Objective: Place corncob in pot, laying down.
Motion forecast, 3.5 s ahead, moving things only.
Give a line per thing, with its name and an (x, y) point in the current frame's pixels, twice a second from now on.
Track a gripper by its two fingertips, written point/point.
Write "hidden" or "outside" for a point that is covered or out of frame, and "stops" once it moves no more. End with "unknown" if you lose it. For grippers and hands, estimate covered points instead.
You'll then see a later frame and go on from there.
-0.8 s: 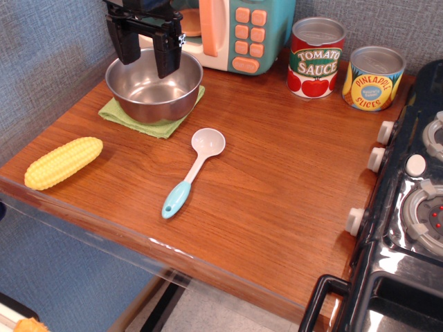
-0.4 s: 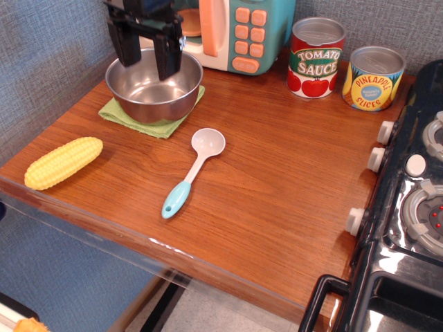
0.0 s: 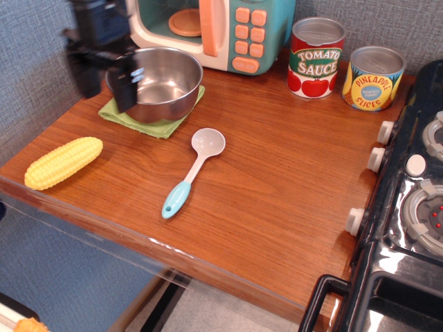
yellow toy corncob: (64, 163) (64, 161) (66, 150) (67, 139) (104, 77) (156, 74) (162, 89) (156, 94)
black robot gripper: (91, 95)/(127, 110) (52, 125)/(86, 143) (60, 125)/(93, 143) (69, 126)/(100, 143) (103, 71)/(133, 83) (149, 63)/(178, 70) (150, 59)/(185, 68) (142, 48)/(182, 61)

